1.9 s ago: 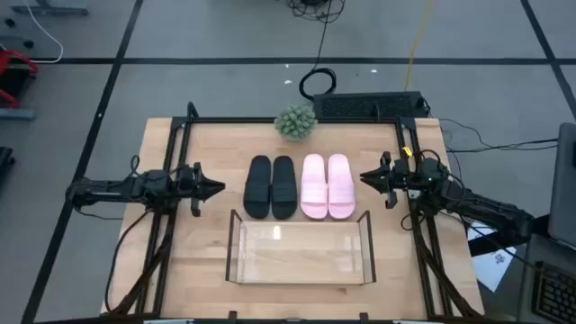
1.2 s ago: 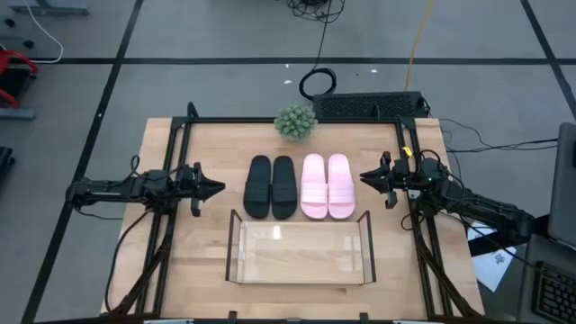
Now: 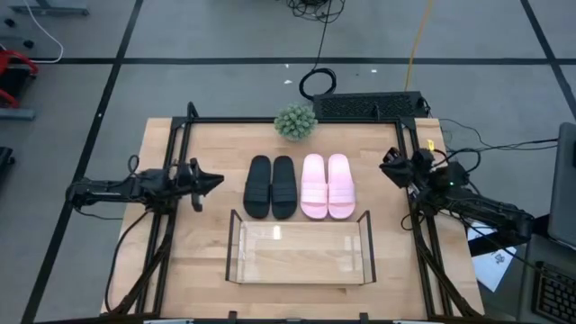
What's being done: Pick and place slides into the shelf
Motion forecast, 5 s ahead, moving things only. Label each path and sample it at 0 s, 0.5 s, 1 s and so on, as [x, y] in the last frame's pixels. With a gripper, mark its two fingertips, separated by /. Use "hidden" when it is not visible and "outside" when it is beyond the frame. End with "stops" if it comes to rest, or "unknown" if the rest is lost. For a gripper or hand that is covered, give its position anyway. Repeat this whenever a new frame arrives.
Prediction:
robot's left gripper: [225, 177]/[225, 179] [207, 155]/[207, 157] [210, 145]/[211, 148] [231, 169]/[231, 172] [247, 165]/[247, 167] [253, 175]/[253, 177] [253, 174]/[254, 176] [258, 172]/[258, 174] stops
robot's right gripper: [379, 171]/[377, 168] [391, 144]/[390, 142] [344, 138]/[343, 135] [306, 153]/[306, 150] [322, 145]/[322, 142] [329, 135]/[330, 132] stops

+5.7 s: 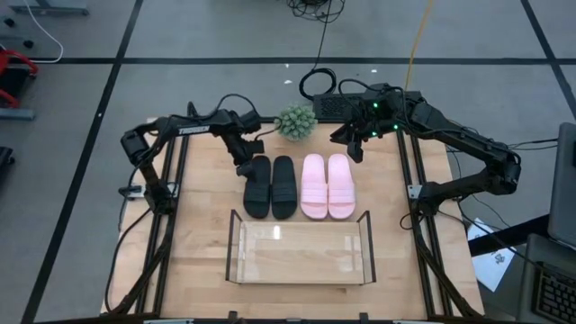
black slide sandal: [257, 187] [257, 187] [257, 187] [257, 188] [256, 185] [254, 170] [261, 175] [260, 214] [264, 234] [260, 245] [258, 249]
robot's left gripper: [254, 176]/[255, 182] [254, 177]/[255, 183] [254, 184]/[254, 190] [254, 189]/[253, 193] [253, 189]/[253, 189] [251, 169]/[251, 169] [259, 181]/[259, 181] [251, 219]/[251, 219] [262, 234]/[262, 234] [259, 250]/[259, 250] [258, 250]/[258, 250]
robot's right gripper: [330, 139]/[331, 137] [330, 141]/[330, 138] [328, 139]/[328, 136] [328, 139]/[328, 136] [328, 139]/[328, 136] [328, 139]/[328, 136] [328, 139]/[328, 136] [329, 136]/[329, 133] [339, 116]/[340, 113] [352, 106]/[354, 103] [354, 109]/[356, 107]

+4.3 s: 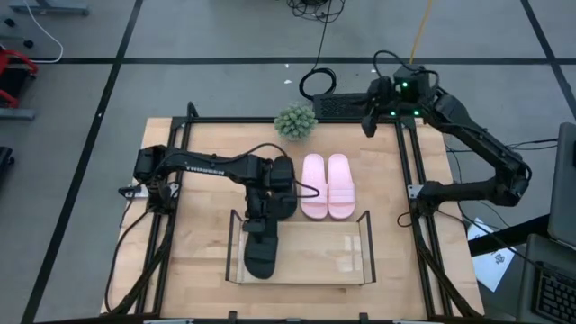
black slide sandal: [262, 243] [257, 248] [260, 250] [254, 251] stops
robot's left gripper: [258, 244]/[258, 244] [256, 249]/[256, 249] [259, 251]/[259, 251] [249, 253]/[249, 253] [247, 252]/[247, 252] [249, 254]/[249, 254] stops

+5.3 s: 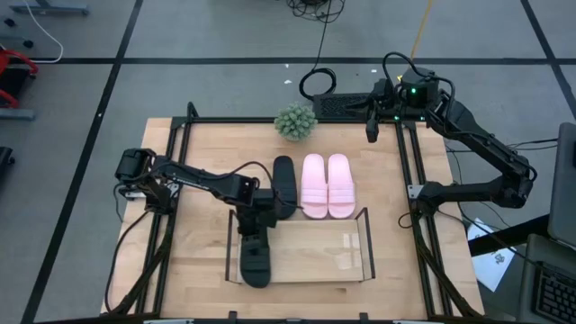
robot's left gripper: [254, 251]/[255, 255] [252, 249]/[253, 254] [252, 250]/[253, 255] [255, 245]/[256, 249] [254, 246]/[255, 251] [255, 249]/[256, 254] [253, 255]/[253, 256] [253, 255]/[253, 255] [246, 254]/[246, 254] [246, 252]/[246, 252] [244, 249]/[244, 249]

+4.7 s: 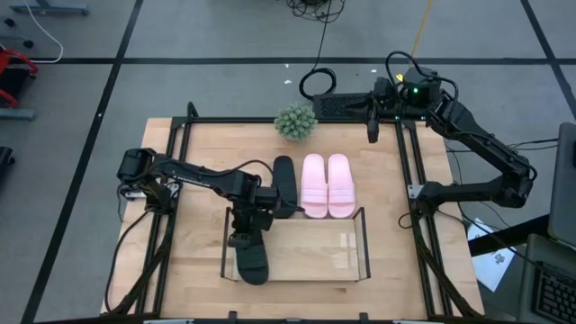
robot's left gripper: [245, 249]/[245, 249] [242, 250]/[242, 250] [241, 250]/[241, 250] [242, 249]/[241, 251] [242, 248]/[241, 251] [256, 230]/[255, 233] [268, 169]/[268, 172] [282, 172]/[282, 175] [286, 181]/[287, 183] [275, 174]/[277, 181] [277, 176]/[279, 184]
robot's right gripper: [343, 110]/[344, 107] [342, 113]/[343, 110] [342, 113]/[342, 110] [342, 113]/[342, 110] [342, 113]/[342, 110] [342, 112]/[342, 109] [338, 107]/[339, 104] [346, 93]/[348, 90] [350, 95]/[351, 92] stops

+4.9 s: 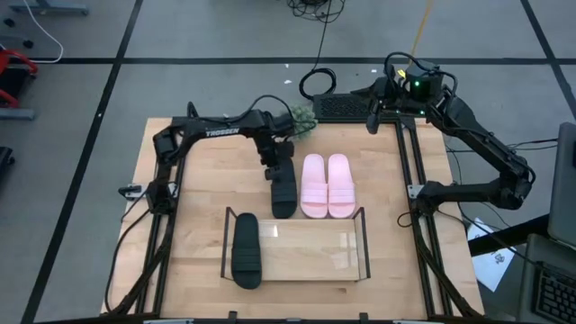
black slide sandal: [284, 187] [284, 187] [284, 189] [284, 190] [284, 190] [283, 189] [279, 180] [278, 177] [278, 209] [281, 238] [283, 251]
robot's left gripper: [278, 175]/[279, 182] [276, 176]/[278, 183] [277, 181]/[279, 188] [277, 188]/[278, 194] [279, 192]/[279, 198] [280, 196]/[280, 196] [274, 187]/[274, 187] [275, 171]/[275, 171] [265, 217]/[265, 217] [274, 245]/[274, 245] [277, 255]/[277, 255]

